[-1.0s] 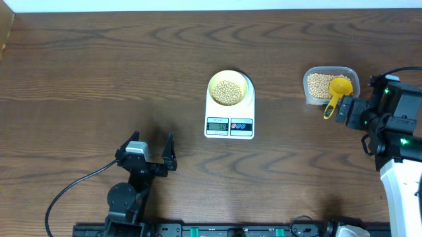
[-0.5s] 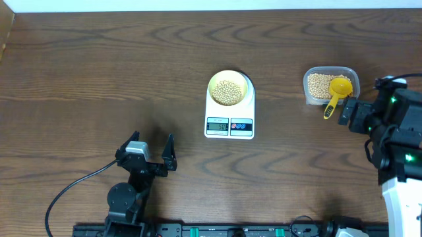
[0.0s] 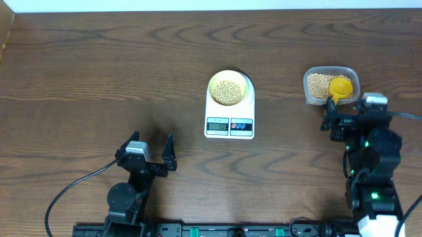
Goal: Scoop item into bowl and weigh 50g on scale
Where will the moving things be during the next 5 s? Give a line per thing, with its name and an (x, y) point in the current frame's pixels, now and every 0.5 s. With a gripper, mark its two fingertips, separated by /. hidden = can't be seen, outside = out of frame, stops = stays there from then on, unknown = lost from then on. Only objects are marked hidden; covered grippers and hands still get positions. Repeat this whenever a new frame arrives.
robot's right gripper: (330, 100)/(369, 103) (327, 115)/(367, 119) (324, 127)/(363, 130) (319, 130)/(358, 132) (313, 133)/(352, 130) (313, 133)/(352, 130) (317, 133)/(356, 130) (329, 131)/(368, 133) stops

